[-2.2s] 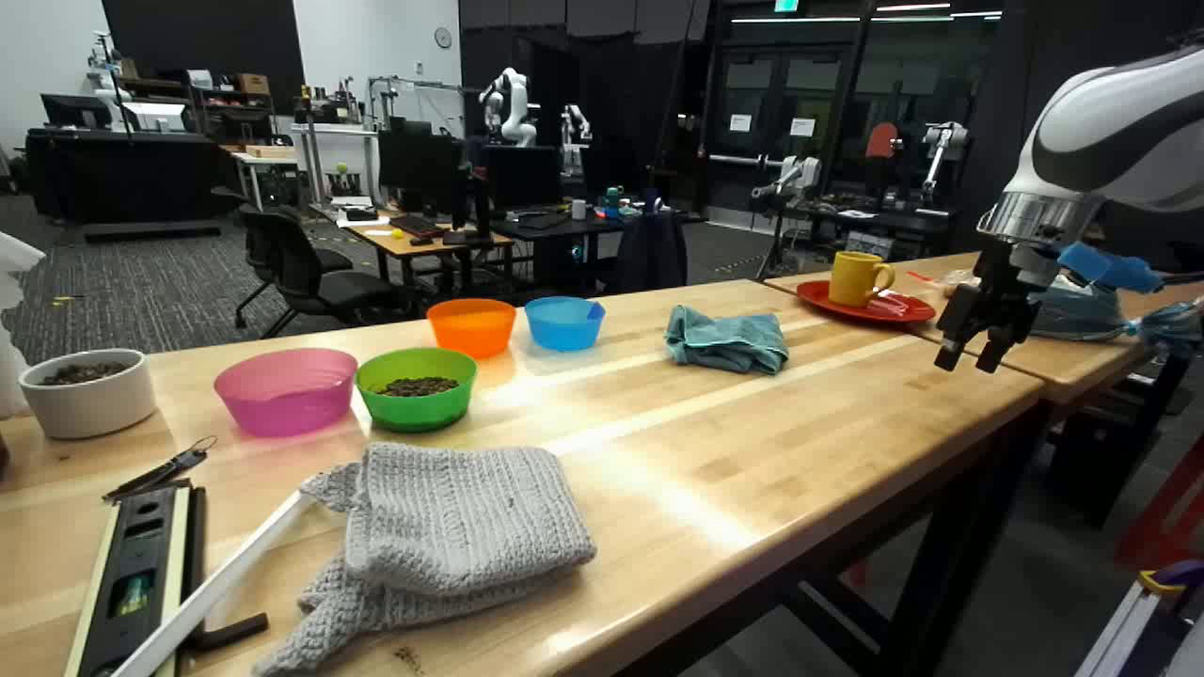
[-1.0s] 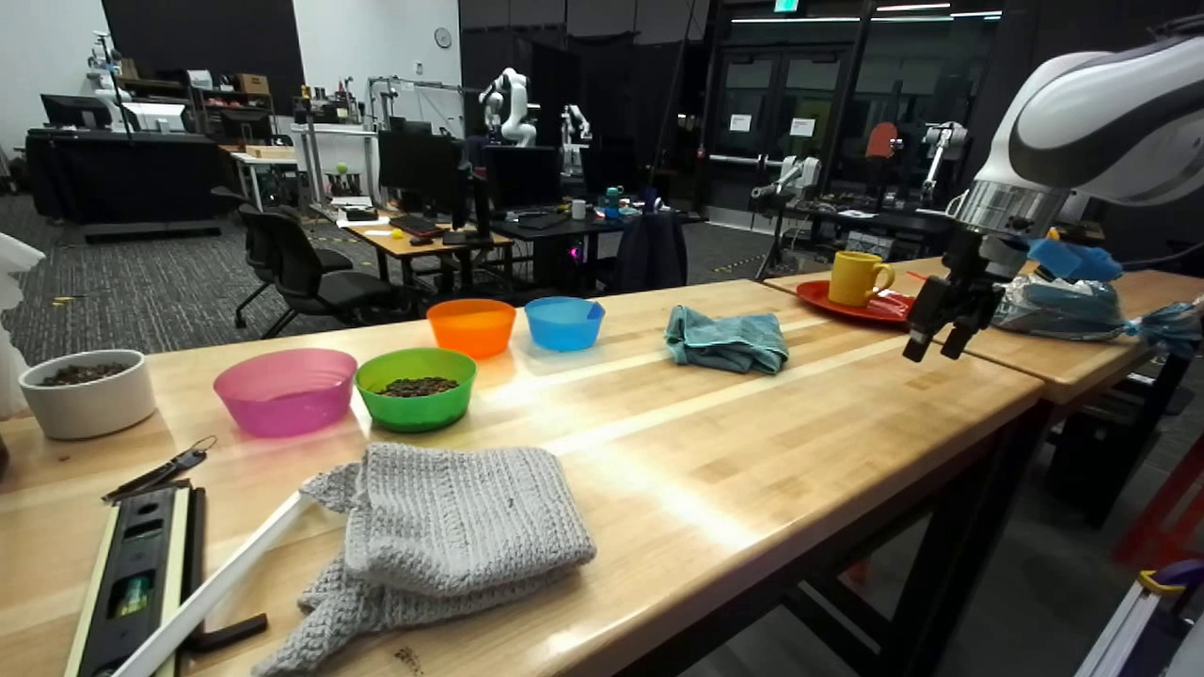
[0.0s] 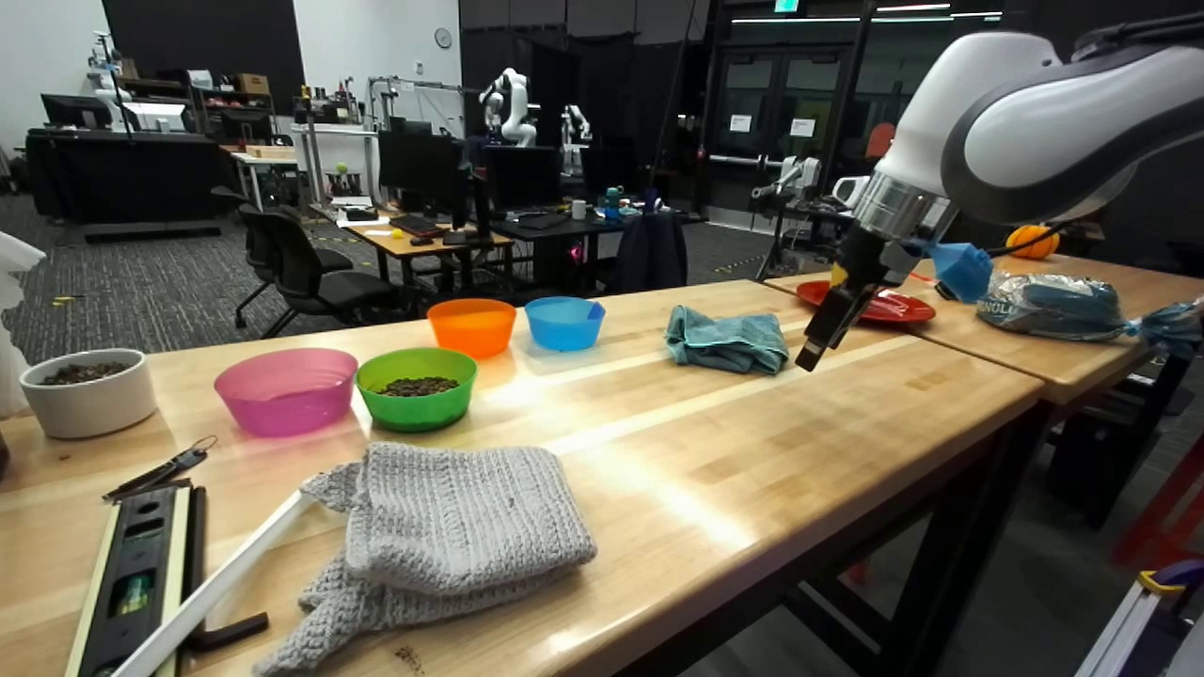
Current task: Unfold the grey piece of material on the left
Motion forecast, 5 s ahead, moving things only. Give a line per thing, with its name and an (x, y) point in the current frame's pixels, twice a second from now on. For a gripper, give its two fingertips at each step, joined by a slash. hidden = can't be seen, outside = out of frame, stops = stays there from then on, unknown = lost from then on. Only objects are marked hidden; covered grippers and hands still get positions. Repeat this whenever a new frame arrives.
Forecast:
gripper: (826, 348)/(804, 369) (773, 359)/(756, 391) (739, 370)/(725, 394) (715, 377)/(706, 389) (697, 423)/(695, 451) (656, 431)/(655, 473) (652, 433)/(649, 474) (651, 433)/(648, 475) (612, 420)/(609, 470) (513, 459)/(504, 547) (396, 480)/(375, 595)

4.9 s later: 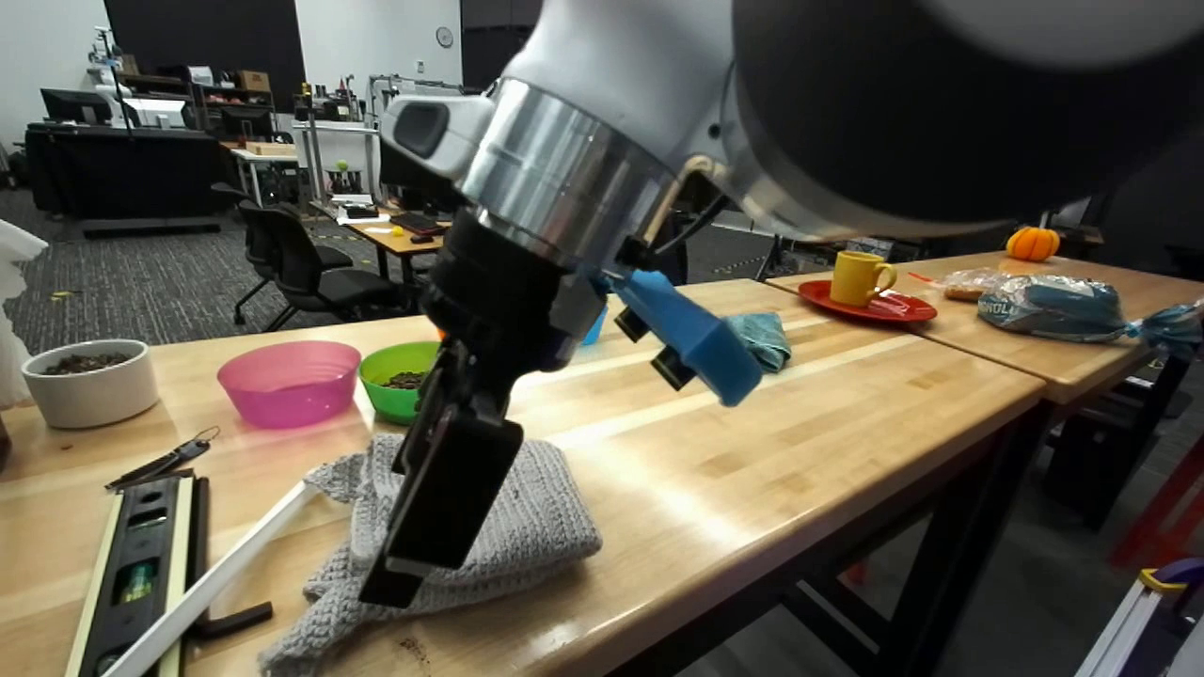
grey knitted cloth: (446, 536) (446, 536) (446, 536) (447, 535) (448, 532) (457, 517) (479, 495) (500, 502) (517, 508) (532, 515) (532, 515)
gripper: (408, 479)/(388, 593) (365, 485)/(346, 588) (391, 478)/(378, 574) (386, 519)/(381, 564) (387, 517)/(386, 520) (444, 411)/(444, 413) (552, 347)/(551, 348) (637, 355)/(637, 357) (688, 366)/(685, 376) (706, 344)/(691, 378) (678, 389)/(663, 427)

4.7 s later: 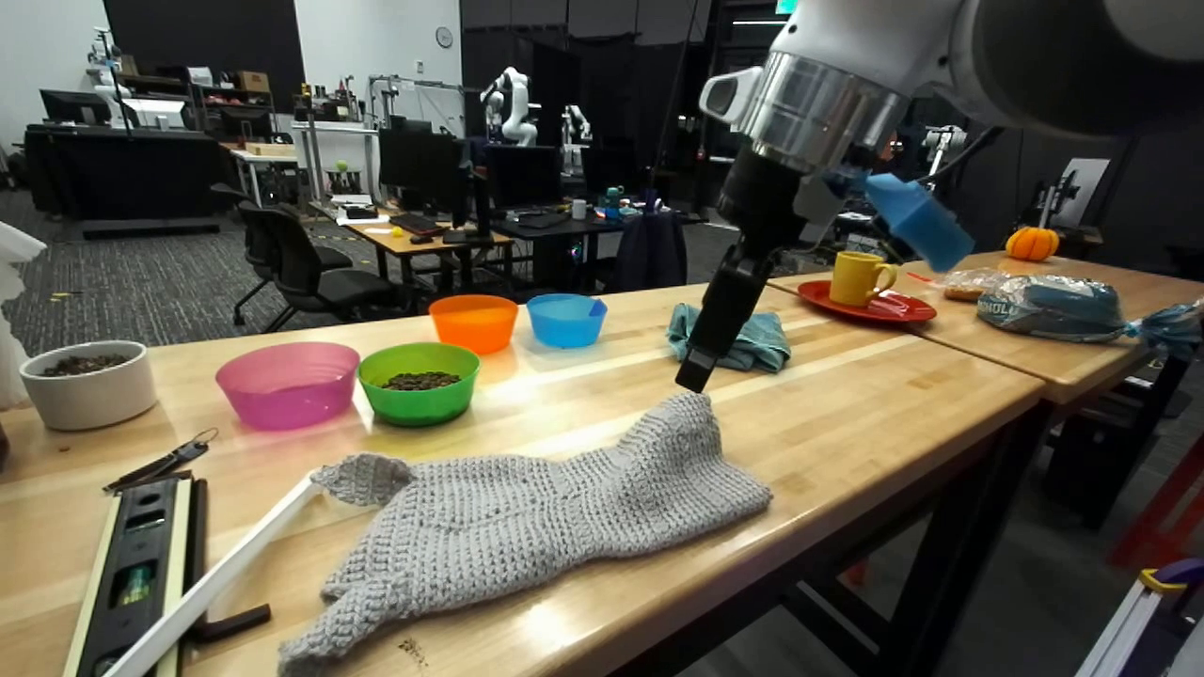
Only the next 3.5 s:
gripper: (704, 348)/(686, 388) (667, 411)/(656, 440) (649, 447)/(649, 448) (656, 467)/(656, 467) (641, 455)/(641, 455) (644, 428)/(639, 440) (680, 393)/(673, 424) (730, 365)/(732, 396)

